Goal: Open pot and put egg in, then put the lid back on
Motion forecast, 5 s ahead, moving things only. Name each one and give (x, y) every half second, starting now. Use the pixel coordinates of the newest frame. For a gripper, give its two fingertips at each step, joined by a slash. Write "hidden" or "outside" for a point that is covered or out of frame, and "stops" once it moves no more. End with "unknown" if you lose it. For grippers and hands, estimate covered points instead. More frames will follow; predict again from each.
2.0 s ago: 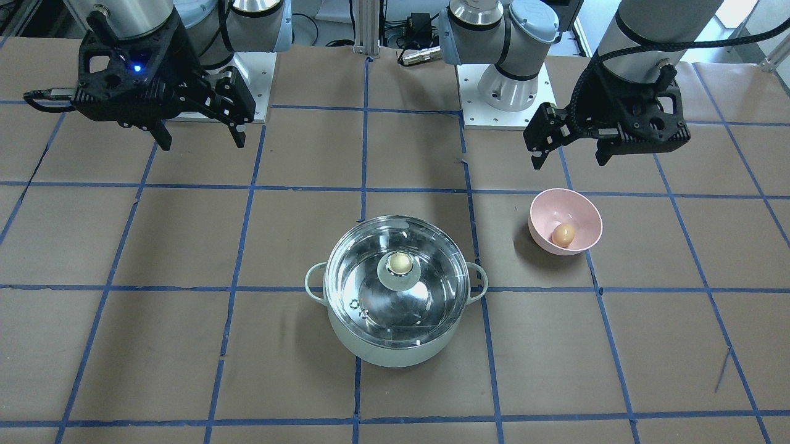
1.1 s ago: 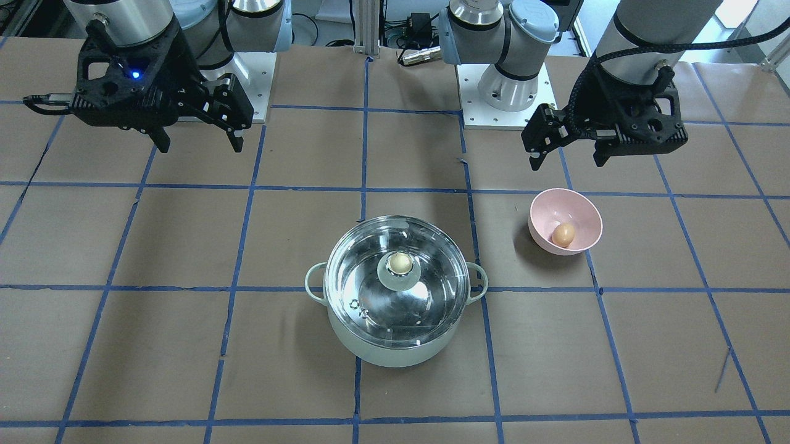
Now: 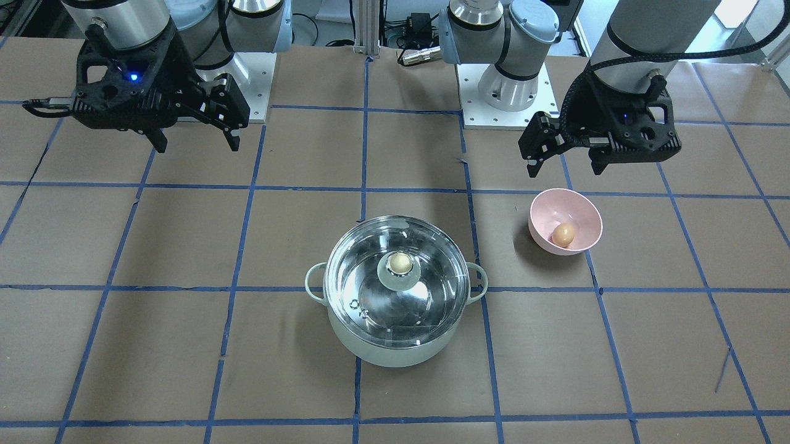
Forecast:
glass pot lid: (397, 279) (397, 279) (397, 279) (397, 279) (397, 279) (397, 279) (397, 279) (397, 279) (397, 273) (396, 267) (320, 223)
robot's left gripper: (592, 171)/(533, 173) (594, 169)/(534, 172) (598, 169)/(538, 171) (600, 181)/(539, 184) (605, 183)/(543, 185) (599, 190)/(538, 192) (592, 198)/(533, 199) (636, 201)/(583, 202) (622, 205)/(578, 207) (612, 213)/(571, 213) (593, 216)/(552, 213)
robot's right gripper: (232, 149)/(164, 150) (227, 147)/(158, 151) (232, 142)/(164, 146) (247, 143)/(180, 150) (320, 209)/(258, 225) (388, 247)/(334, 270) (412, 250)/(364, 273) (425, 257)/(380, 280) (416, 264)/(387, 278) (402, 230)/(373, 243) (297, 169)/(261, 178)

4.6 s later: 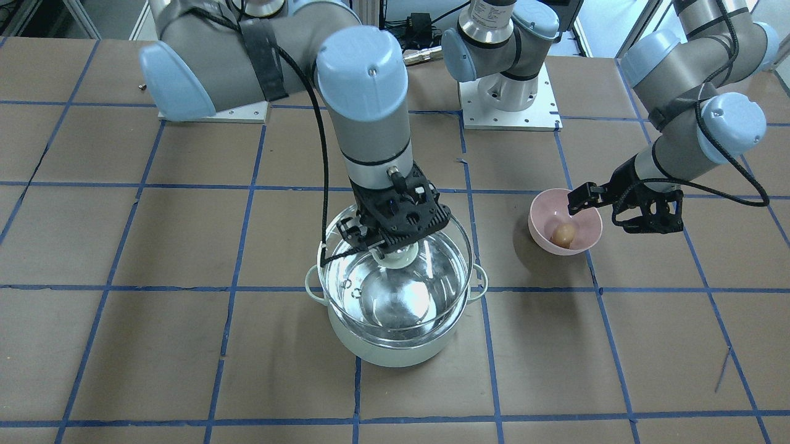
glass pot lid: (396, 265) (287, 205) (211, 161) (208, 155) (205, 153) (203, 150) (201, 149) (198, 147) (199, 147) (201, 147) (204, 142)
robot's left gripper: (609, 217)/(568, 216) (588, 215)/(548, 210) (589, 220)/(549, 214) (590, 227)/(549, 221) (583, 234)/(542, 228) (577, 242)/(541, 237) (570, 244)/(544, 240) (567, 244)/(547, 241) (567, 244)/(547, 241) (572, 244)/(552, 242) (587, 241)/(564, 238)
robot's right gripper: (383, 207)/(352, 220) (258, 161)/(221, 167) (222, 143)/(187, 147) (217, 133)/(181, 137) (216, 132)/(179, 135) (215, 130)/(178, 134) (211, 128)/(174, 132) (210, 127)/(173, 131) (210, 126)/(173, 130) (213, 126)/(176, 130) (215, 123)/(178, 126)

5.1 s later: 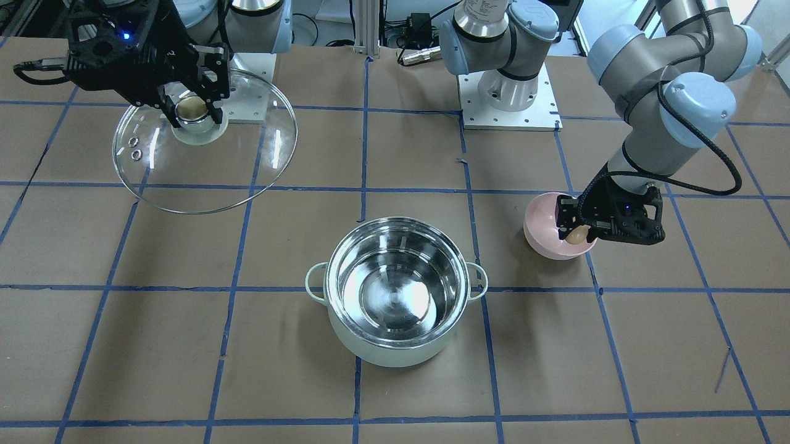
glass pot lid: (205, 142) (206, 141) (207, 141) (208, 148) (208, 165) (228, 192) (319, 254) (371, 265) (401, 274) stops
brown egg: (578, 232) (527, 250) (475, 268) (445, 282) (437, 291) stops
robot's left gripper: (586, 240)/(563, 237) (552, 243)/(526, 241) (485, 275)/(459, 273) (458, 284)/(433, 281) (474, 288)/(438, 284) (571, 257)/(517, 255) (624, 179)/(565, 178) (600, 184)/(541, 181) (601, 189)/(543, 186) stops
robot's right gripper: (216, 122)/(179, 125) (218, 120)/(181, 122) (218, 120)/(182, 122) (216, 121)/(179, 124) (212, 125)/(176, 129) (240, 175)/(202, 182) (382, 244)/(350, 253) (426, 258)/(396, 265) (418, 260)/(390, 267) (414, 266)/(387, 273) (414, 266)/(386, 274)

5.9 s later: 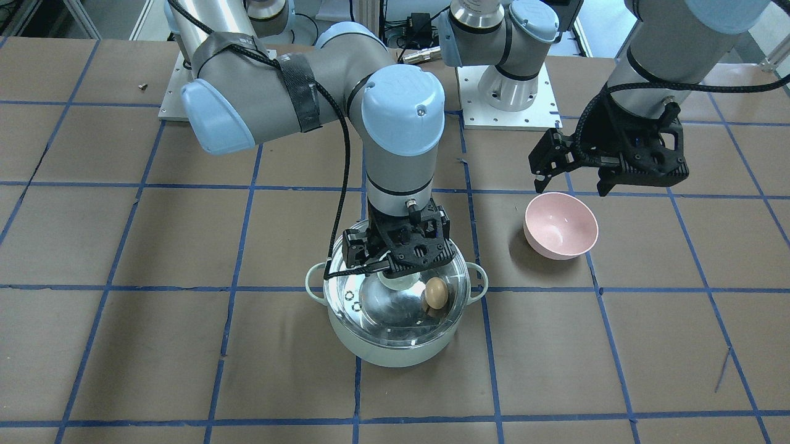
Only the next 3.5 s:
robot's right gripper: (420, 257)/(366, 271) (342, 209)/(276, 221) (264, 155)/(196, 160) (263, 142)/(197, 148) stops

